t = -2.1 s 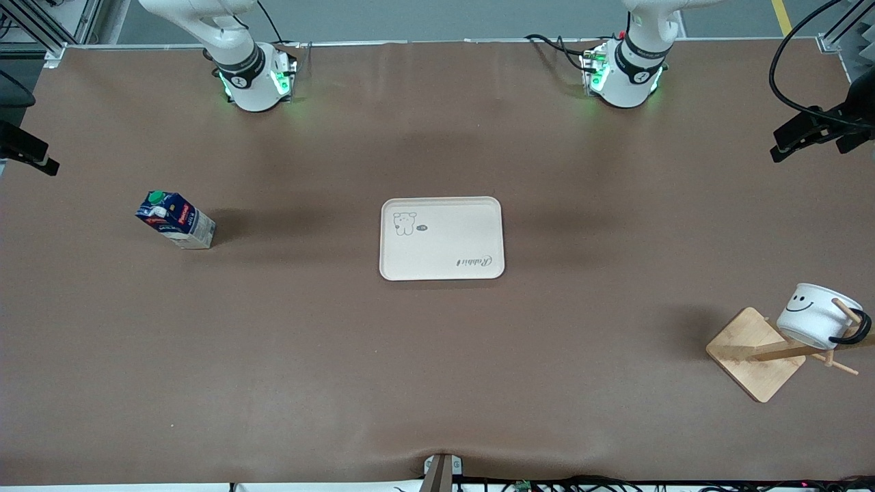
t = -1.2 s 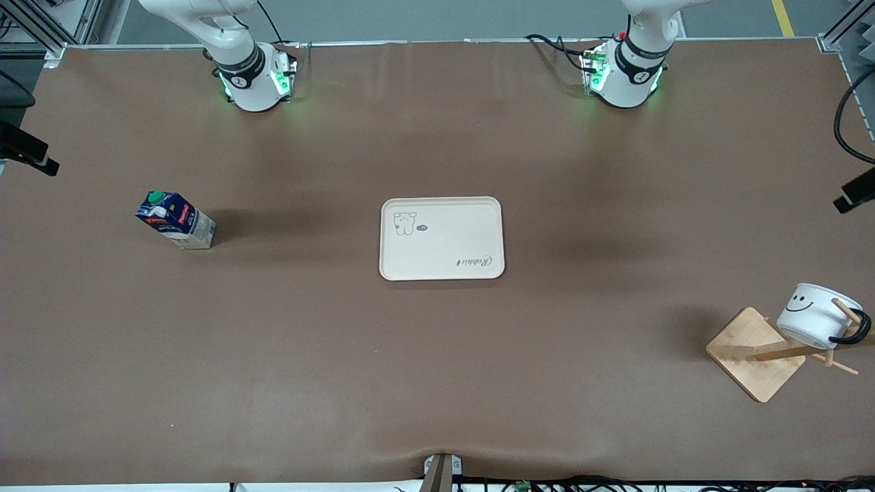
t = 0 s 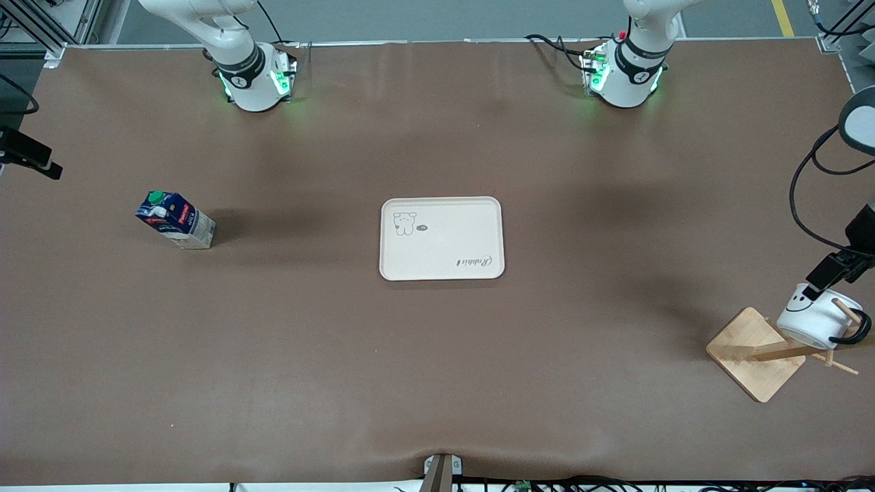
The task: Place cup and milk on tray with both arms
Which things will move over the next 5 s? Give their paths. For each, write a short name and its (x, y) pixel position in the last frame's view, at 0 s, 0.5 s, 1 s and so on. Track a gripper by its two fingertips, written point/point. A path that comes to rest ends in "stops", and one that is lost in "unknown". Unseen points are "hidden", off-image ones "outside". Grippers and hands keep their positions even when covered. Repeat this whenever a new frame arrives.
white smiley mug: (822, 316) (822, 318) (823, 321) (817, 305) (799, 290) (764, 268) (674, 248) (572, 230) (516, 218) (491, 211) hidden
robot's left gripper: (814, 299)/(848, 282) (793, 312)/(824, 298) (798, 311)/(814, 305) (795, 311)/(798, 310) (775, 290)/(779, 289) (747, 265)/(751, 264) (651, 246)/(655, 245) (549, 229)/(552, 228) (485, 220)/(488, 218) (466, 213)/(468, 212) (465, 215)/(468, 214)
robot's right gripper: outside/(58, 174) (0, 172)/(58, 174) (7, 177)/(63, 180) (5, 183)/(62, 185) (4, 184)/(62, 184) (3, 185)/(62, 184) (9, 188)/(66, 188) (18, 195)/(74, 195) (18, 208)/(74, 208) (54, 226)/(103, 227) (63, 231)/(108, 235)

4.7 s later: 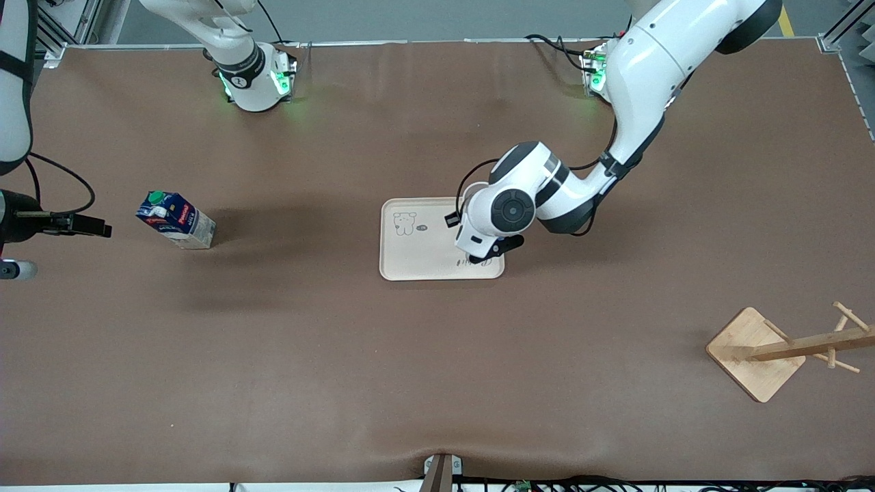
blue and white milk carton: (178, 220) (178, 220) (178, 220) (178, 220) (170, 217) (262, 210) (375, 216) (412, 216) stops
robot's left gripper: (464, 212)/(467, 211) (463, 216)/(466, 215) (457, 222)/(470, 217) (445, 235)/(474, 224) (479, 262)/(514, 243) (587, 293)/(624, 270) (692, 276)/(739, 260) (752, 226)/(811, 214) (770, 177)/(831, 167) (766, 166)/(827, 156) (764, 166)/(824, 157)
robot's right gripper: (59, 229)/(107, 231) (67, 229)/(111, 234) (107, 228)/(147, 232) (140, 214)/(175, 218) (136, 213)/(165, 217) (230, 205)/(257, 209) (353, 213)/(378, 218) (391, 213)/(415, 220) (394, 208)/(430, 222) (344, 209)/(382, 230) (211, 210)/(255, 231)

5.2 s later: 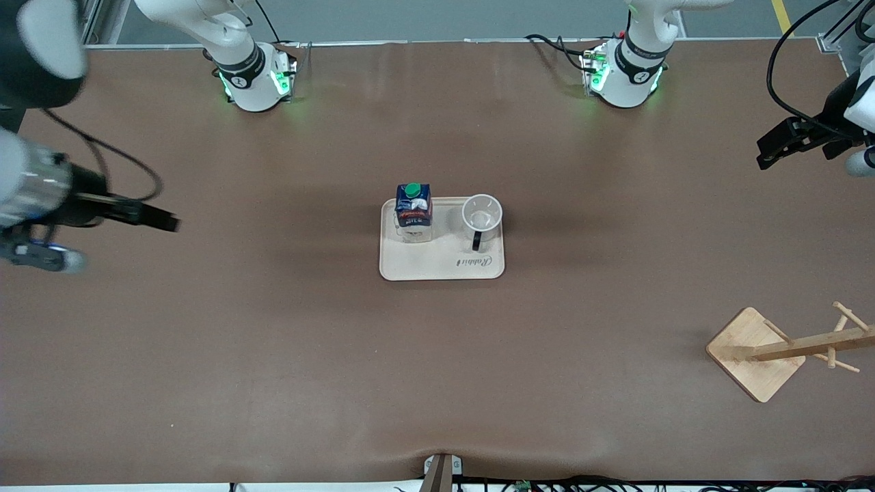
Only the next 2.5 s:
robot's left gripper: (765, 166)/(825, 157) (758, 166)/(818, 157) (747, 166)/(806, 159) stops
robot's right gripper: (125, 214)/(173, 226) (59, 202)/(108, 206) (6, 166)/(65, 170) stops

